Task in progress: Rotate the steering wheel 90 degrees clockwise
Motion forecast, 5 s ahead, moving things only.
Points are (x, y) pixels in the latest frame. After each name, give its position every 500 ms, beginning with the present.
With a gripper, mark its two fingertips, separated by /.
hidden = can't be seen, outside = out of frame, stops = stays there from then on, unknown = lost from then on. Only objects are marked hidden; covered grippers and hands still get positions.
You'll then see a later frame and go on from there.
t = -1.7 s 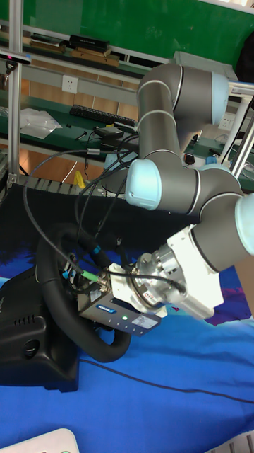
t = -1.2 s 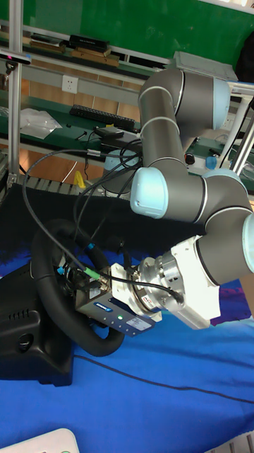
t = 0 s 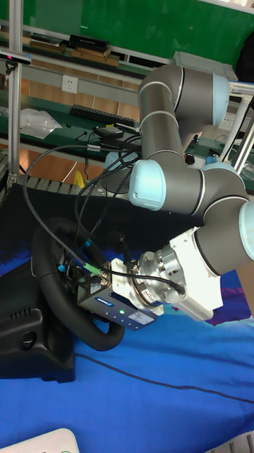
black steering wheel with base: (56, 303) (54, 305) (52, 308) (51, 310) (51, 310) (51, 309) (52, 309) (52, 308) (52, 308) (53, 307) (54, 306)
robot gripper: (77, 324)/(79, 327) (78, 329)/(80, 333) (78, 335)/(81, 338) (79, 339)/(82, 342) (81, 333)/(83, 336) (82, 330)/(85, 333) (83, 329)/(85, 332) (83, 329)/(85, 332) (82, 328)/(85, 332) (82, 326)/(85, 329) (84, 323)/(87, 326)

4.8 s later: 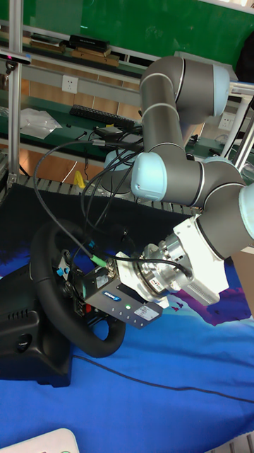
black steering wheel with base: (54, 306) (54, 305) (55, 303) stops
robot gripper: (83, 325)/(85, 328) (87, 319)/(90, 323) (92, 314)/(94, 318) (97, 311)/(99, 315) (103, 320)/(105, 323) (108, 328)/(111, 331) (113, 336)/(116, 339) (112, 343)/(114, 346) (107, 341)/(109, 344) (102, 339)/(104, 342) (111, 325)/(114, 328)

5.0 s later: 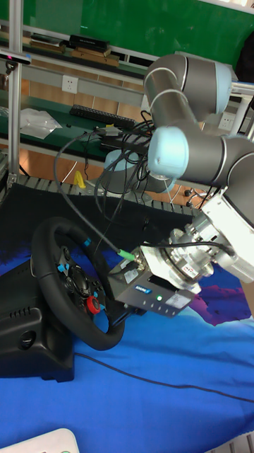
robot gripper: (111, 325)/(114, 328) (118, 306)/(121, 309) (126, 287)/(128, 290) (131, 271)/(134, 274) (132, 271)/(134, 274) (132, 271)/(135, 274) (133, 271)/(137, 273) (135, 272)/(139, 273) (137, 273)/(142, 273) (132, 272)/(137, 272) (129, 271)/(134, 272)

